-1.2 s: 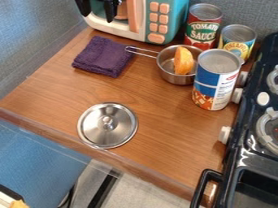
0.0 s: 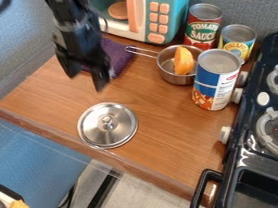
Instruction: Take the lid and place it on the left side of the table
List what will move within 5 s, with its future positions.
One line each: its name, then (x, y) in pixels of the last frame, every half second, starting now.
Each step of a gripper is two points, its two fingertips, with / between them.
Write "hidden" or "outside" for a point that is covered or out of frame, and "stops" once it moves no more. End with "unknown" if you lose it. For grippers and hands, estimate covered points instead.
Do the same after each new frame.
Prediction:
silver metal lid: (107, 125) (107, 125) (108, 122) (108, 121) (96, 105) (60, 83) (47, 84) (43, 87) (38, 91) (45, 93) (51, 95)
black robot gripper: (72, 78)/(99, 91) (85, 108)/(111, 123) (97, 119)/(112, 127) (100, 121)/(110, 125) (88, 105)/(96, 109) (51, 84)/(60, 87) (39, 85)/(48, 88) (34, 89)/(43, 92) (30, 92)/(39, 96) (36, 94)/(45, 97) (38, 91)/(53, 95)

